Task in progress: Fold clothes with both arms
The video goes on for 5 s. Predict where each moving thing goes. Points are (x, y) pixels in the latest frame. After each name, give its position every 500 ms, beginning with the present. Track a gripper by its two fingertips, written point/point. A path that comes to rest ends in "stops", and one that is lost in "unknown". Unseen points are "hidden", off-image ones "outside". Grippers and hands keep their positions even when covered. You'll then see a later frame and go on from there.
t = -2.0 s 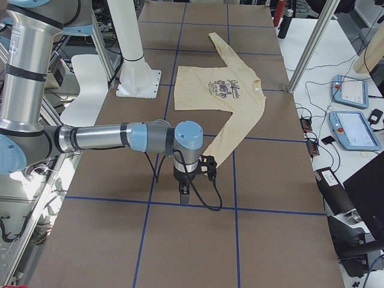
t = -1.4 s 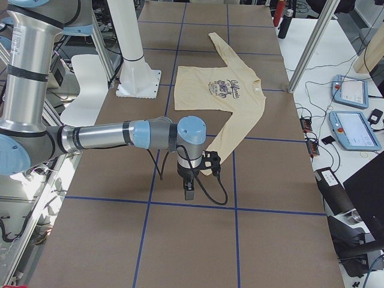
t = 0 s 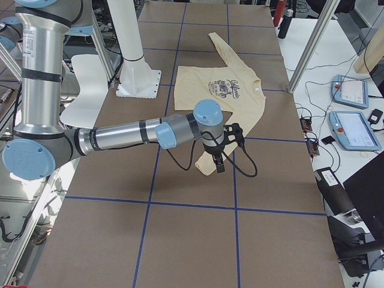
pale yellow long-sleeved shirt: (224, 96) (224, 96) (224, 96) (224, 96) (224, 96) (224, 96) (225, 96) (225, 95) (225, 93) (224, 90) (223, 88)
robot's right gripper: (215, 151)/(220, 170) (216, 152)/(218, 170) (211, 159)/(212, 175) (208, 165)/(209, 175) (207, 168)/(208, 177) (207, 171)/(208, 176) (208, 174)/(208, 175) (216, 163)/(216, 163) (236, 130)/(236, 131) (248, 87)/(248, 87) (259, 52)/(259, 52)

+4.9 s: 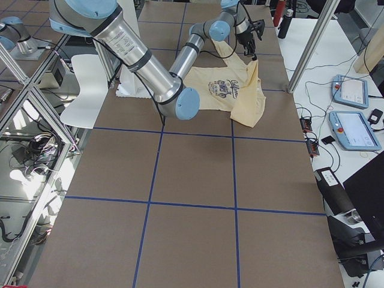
robot's left gripper: outside outside outside outside outside outside/(224, 2) (225, 7)/(219, 13) (221, 18)/(216, 24) (217, 27)/(213, 32) (213, 32)/(209, 37) (212, 34)/(209, 38)
robot's right gripper: (255, 60)/(255, 60) (261, 36)/(261, 36) (254, 31)/(253, 31) (254, 18)/(251, 25) (252, 26)/(249, 34) (247, 46)/(246, 55) (237, 76)/(240, 87) (225, 110)/(230, 125) (221, 121)/(224, 137) stops

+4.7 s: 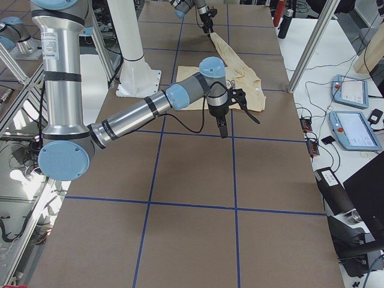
robot's left gripper: (212, 34)/(209, 38) (212, 35)/(209, 38) (211, 37)/(210, 37) (213, 35)/(213, 36) (230, 37)/(230, 37) (242, 41)/(242, 41) (245, 57)/(245, 58) (243, 77)/(243, 78) (243, 82)/(243, 87) (239, 75)/(238, 83) (225, 63)/(222, 69)
robot's right gripper: (220, 121)/(224, 137) (220, 121)/(224, 137) (220, 121)/(224, 136) (221, 120)/(225, 136) (221, 121)/(224, 137) (218, 131)/(222, 148) (210, 151)/(214, 170) (205, 157)/(209, 177) (206, 156)/(210, 176) (209, 142)/(211, 162) (207, 116)/(206, 133)

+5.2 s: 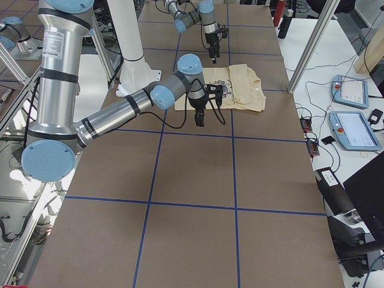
robot's left gripper: (218, 59)/(214, 64) (198, 53)/(194, 59) (185, 58)/(183, 62) (182, 63)/(181, 66) (181, 65)/(181, 68) stops
robot's right gripper: (204, 110)/(202, 126) (188, 98)/(185, 112) (180, 97)/(176, 109) (180, 96)/(176, 109) (180, 97)/(176, 109) (180, 97)/(176, 109) (180, 97)/(176, 109) (182, 94)/(179, 106) (179, 97)/(177, 106) (179, 103)/(178, 108) (179, 106)/(178, 111)

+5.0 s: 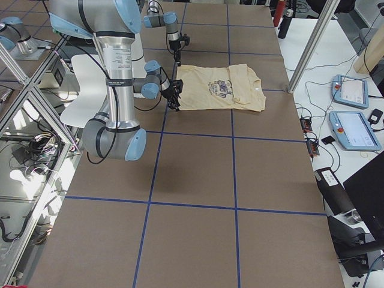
pale yellow long-sleeved shirt: (219, 89) (219, 89) (214, 86) (209, 83) (207, 81) (212, 82) (216, 84) (218, 84) stops
robot's left gripper: (180, 67)/(179, 67) (179, 67)/(179, 67) (179, 66)/(179, 66) (175, 56)/(175, 57) (165, 40)/(165, 40) (182, 47)/(182, 47) (209, 37)/(209, 37) (225, 46)/(225, 46) (232, 55)/(232, 55) (233, 56)/(233, 57) (230, 51)/(228, 57)
robot's right gripper: (179, 106)/(178, 111) (180, 107)/(179, 111) (180, 107)/(180, 107) (176, 96)/(176, 96) (165, 81)/(165, 81) (185, 77)/(185, 77) (212, 73)/(212, 73) (232, 78)/(232, 78) (242, 86)/(242, 86) (243, 91)/(243, 91) (244, 85)/(241, 93)

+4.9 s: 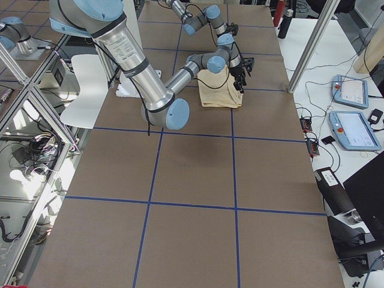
pale yellow long-sleeved shirt: (220, 86) (220, 86) (220, 86) (220, 86) (220, 86) (220, 85) (221, 81) (238, 70) stops
robot's left gripper: (232, 53)/(231, 58) (214, 54)/(212, 60) (203, 62)/(201, 67) (202, 64)/(200, 69) (202, 67)/(201, 69) (202, 67)/(202, 67) (223, 58)/(223, 58) (258, 52)/(258, 52) (264, 47)/(262, 52) (259, 41)/(254, 50) (258, 41)/(253, 49)
robot's right gripper: (244, 86)/(242, 93) (239, 84)/(237, 96) (237, 84)/(236, 96) (237, 85)/(236, 96) (237, 85)/(236, 96) (237, 85)/(235, 96) (237, 86)/(235, 97) (236, 85)/(234, 97) (236, 82)/(234, 93) (237, 71)/(233, 81) (233, 75)/(231, 79)

